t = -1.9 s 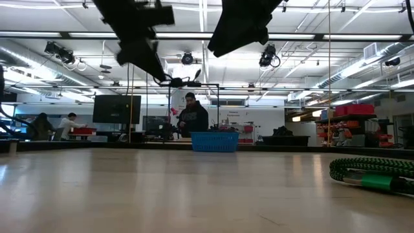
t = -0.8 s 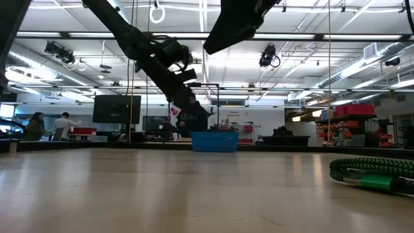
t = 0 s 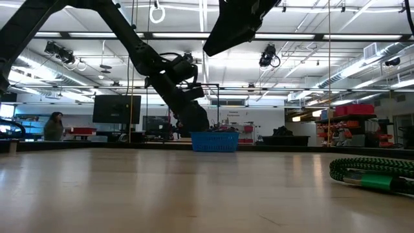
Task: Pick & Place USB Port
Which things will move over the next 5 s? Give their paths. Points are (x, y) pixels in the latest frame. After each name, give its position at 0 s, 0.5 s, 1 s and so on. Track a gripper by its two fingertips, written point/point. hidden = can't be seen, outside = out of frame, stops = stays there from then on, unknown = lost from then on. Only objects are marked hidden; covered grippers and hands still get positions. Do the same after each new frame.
green braided USB cable: (383, 176) (383, 176) (383, 176) (383, 176) (383, 176) (383, 176) (383, 175) (356, 167) (323, 74) (299, 13) hidden
robot's left gripper: (201, 131)/(201, 131) (201, 130)/(203, 131) (207, 108)/(210, 108) (184, 100)/(182, 95) (179, 99)/(177, 93) (178, 99)/(176, 94) (178, 100)/(176, 94) (180, 99)/(178, 94) (188, 95)/(187, 90) (227, 54)/(224, 43) outside
robot's right gripper: (206, 52)/(208, 55) (206, 52)/(208, 55) (206, 52)/(209, 56) (232, 73)/(235, 81) (330, 99)/(329, 113) outside outside (403, 195)/(402, 195) (297, 88)/(297, 88) outside outside

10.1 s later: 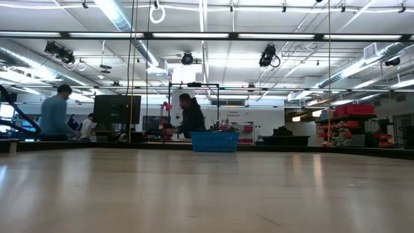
robot's left gripper: outside outside outside outside outside outside (123, 56)/(124, 61) (169, 45)/(166, 42) (176, 58)/(174, 53) (176, 57)/(174, 52) outside
robot's right gripper: outside outside outside outside outside outside outside (230, 16)/(230, 19) (228, 35)/(228, 39) (228, 37)/(228, 40) (271, 43)/(270, 46)

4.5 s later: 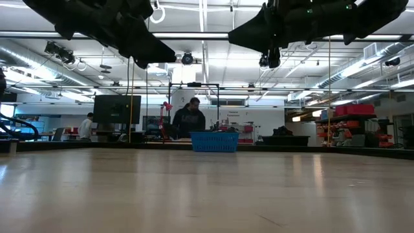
robot's left gripper: (176, 57)/(174, 52) outside (106, 5)/outside (106, 29)/(100, 23) (106, 29)/(100, 23) (107, 30)/(101, 24) (107, 30)/(101, 24) (111, 36)/(106, 30) (105, 54)/(98, 48) (96, 46)/(86, 40) (97, 40)/(87, 34)
robot's right gripper: (228, 37)/(228, 40) (271, 43)/(270, 46) (311, 103)/(310, 105) (315, 60)/(313, 63) (329, 22)/(327, 26) (329, 22)/(327, 26) (324, 57)/(322, 58) stops

